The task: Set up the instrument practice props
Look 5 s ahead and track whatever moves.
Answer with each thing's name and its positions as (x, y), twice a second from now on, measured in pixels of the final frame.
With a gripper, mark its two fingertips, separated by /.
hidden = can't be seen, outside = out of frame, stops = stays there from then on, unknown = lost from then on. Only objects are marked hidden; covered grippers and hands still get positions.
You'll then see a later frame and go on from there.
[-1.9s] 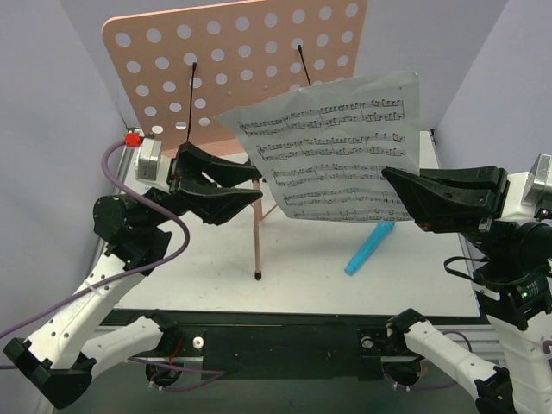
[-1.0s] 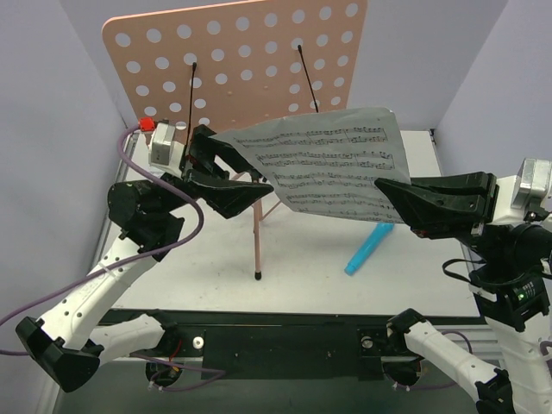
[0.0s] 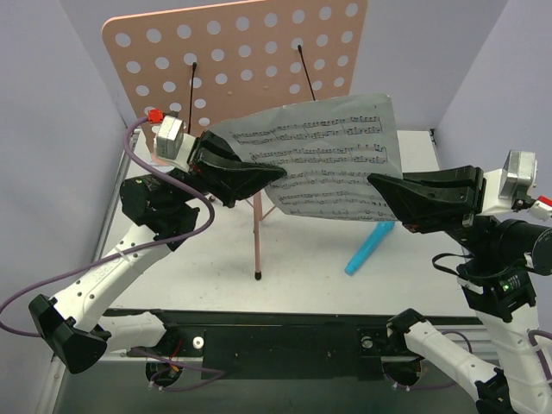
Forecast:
sheet music page: (318, 155) (298, 135) (285, 82) (246, 77) (240, 75) (243, 76) (246, 76) (251, 76) (268, 72) (284, 67) (299, 64)
black page retainer wire: (312, 92) (312, 92) (312, 92) (312, 92) (312, 92) (315, 91) (318, 90) (321, 90) stops
robot's left gripper: (284, 165)/(284, 168) (282, 133)/(282, 133) (248, 91)/(248, 91) (216, 87)/(216, 87) (211, 83)/(211, 83) (214, 84)/(214, 84) (219, 82)/(219, 82) (222, 81)/(222, 81) (241, 74)/(241, 74) (261, 71)/(261, 71) (272, 69)/(272, 69)
robot's right gripper: (369, 171)/(371, 166) (377, 160)/(398, 138) (360, 137)/(381, 123) (321, 121)/(340, 108) (309, 105)/(329, 90) (303, 98)/(307, 94) (305, 96)/(308, 94) (310, 91)/(314, 90) stops

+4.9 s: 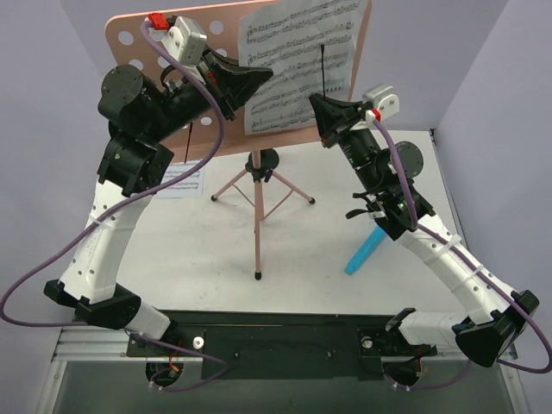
robot's left gripper: (271, 69)/(271, 69) (278, 68)/(278, 68) (277, 60)/(283, 68) (270, 54)/(286, 74) (225, 68)/(245, 92) (150, 142)/(177, 155) (133, 216)/(151, 205) (164, 228)/(175, 209) (169, 218)/(174, 199) (173, 211)/(177, 193) (174, 199)/(177, 181)
robot's right gripper: (312, 95)/(316, 93) (313, 95)/(316, 93) (313, 96)/(320, 93) (323, 102)/(337, 94) (354, 123)/(371, 114) (372, 163)/(387, 156) (360, 187)/(373, 183) (358, 200)/(369, 197) (352, 205)/(363, 204) (353, 204)/(364, 203) (348, 204)/(359, 203)

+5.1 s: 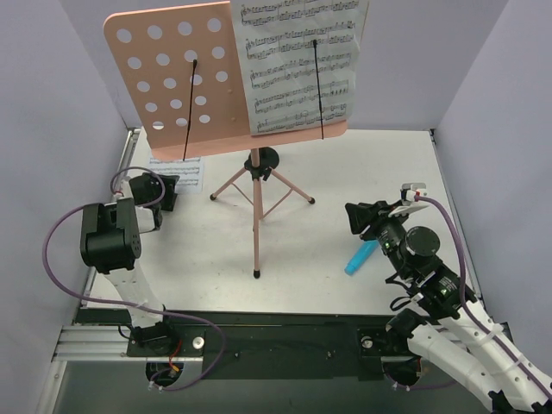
sheet music page: (175, 171) (176, 158) (173, 142) (169, 132) (171, 136) (169, 131) (165, 121) (163, 117) (162, 113) (164, 111) (167, 109)
robot's left gripper: (174, 195)/(177, 178) (178, 182)/(178, 167) (177, 165)/(177, 150) (177, 142)/(176, 129) (180, 159)/(182, 144) (172, 150)/(177, 136) (171, 131)/(176, 119) (174, 139)/(179, 127) (168, 128)/(182, 119) (169, 125)/(188, 121) (172, 118)/(194, 123)
robot's right gripper: (346, 204)/(357, 203) (342, 204)/(353, 203) (341, 204)/(352, 203) (339, 205)/(351, 204) (339, 205)/(350, 204) (338, 206)/(349, 205) (337, 206)/(348, 205) (336, 207)/(348, 206) (334, 208)/(345, 207) (331, 210)/(342, 209) (328, 212)/(339, 211)

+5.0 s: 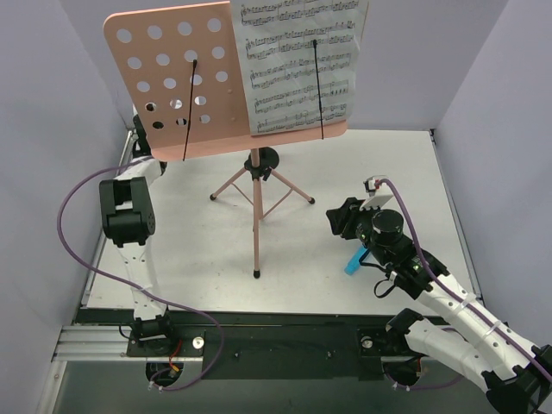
sheet music page: (167, 109) (175, 110) (168, 127) (165, 140) (163, 144) (161, 144) (158, 143) (154, 141) stops
robot's left gripper: (173, 118)/(195, 123) (173, 124)/(195, 128) (179, 136)/(192, 131) (183, 163)/(189, 153) (178, 173)/(183, 161) (169, 176)/(174, 163) (167, 164)/(170, 152) (162, 151)/(164, 139) (156, 144)/(156, 132) (151, 140)/(152, 128) (149, 140)/(149, 128)

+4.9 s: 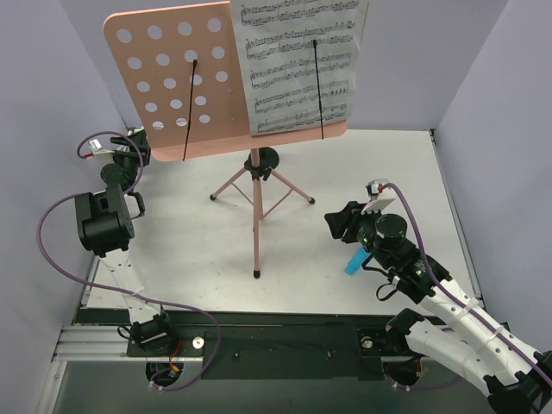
sheet music page: (152, 139) (152, 139) (152, 139) (154, 142) (154, 149) (158, 148) (142, 182) (185, 232) (221, 261) (246, 271) (270, 272)
robot's left gripper: (149, 140)/(149, 128) (148, 140)/(148, 127) (148, 139)/(148, 127) (156, 155)/(154, 143) (158, 157)/(158, 154) (160, 156)/(160, 156) (151, 195)/(151, 195) (192, 238)/(192, 238) (214, 270)/(214, 270) (246, 287)/(246, 287) (250, 290)/(250, 290)
robot's right gripper: (326, 215)/(337, 214) (326, 215)/(337, 214) (327, 215)/(338, 213) (327, 215)/(338, 214) (327, 215)/(338, 214) (327, 216)/(338, 215) (328, 217)/(339, 216) (331, 216)/(343, 212) (321, 238)/(331, 228) (322, 248)/(331, 235) (317, 276)/(322, 246)

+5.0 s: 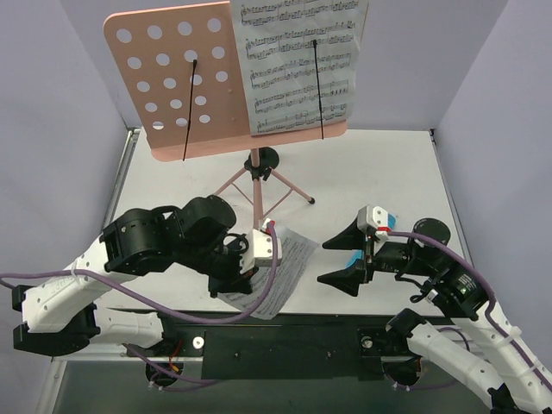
sheet music page: (272, 273) (285, 285) (294, 281) (300, 265) (304, 248) (297, 222) (286, 165) (274, 113) (277, 82) (267, 69) (268, 63)
robot's left gripper: (251, 290)/(251, 290) (259, 301)/(259, 301) (262, 297)/(262, 297) (245, 255)/(248, 287) (183, 221)/(203, 254) (188, 191)/(215, 214) (149, 158)/(172, 174) (159, 131)/(188, 145) (157, 121)/(192, 132) (162, 93)/(197, 102) (178, 90)/(204, 99)
robot's right gripper: (317, 277)/(321, 246) (317, 282)/(315, 247) (312, 272)/(311, 263) (319, 269)/(318, 266) (326, 249)/(326, 245) (326, 224)/(327, 220) (314, 164)/(316, 160) (306, 100)/(309, 96) (320, 76)/(322, 73) (303, 58)/(305, 55) (310, 49)/(313, 46)

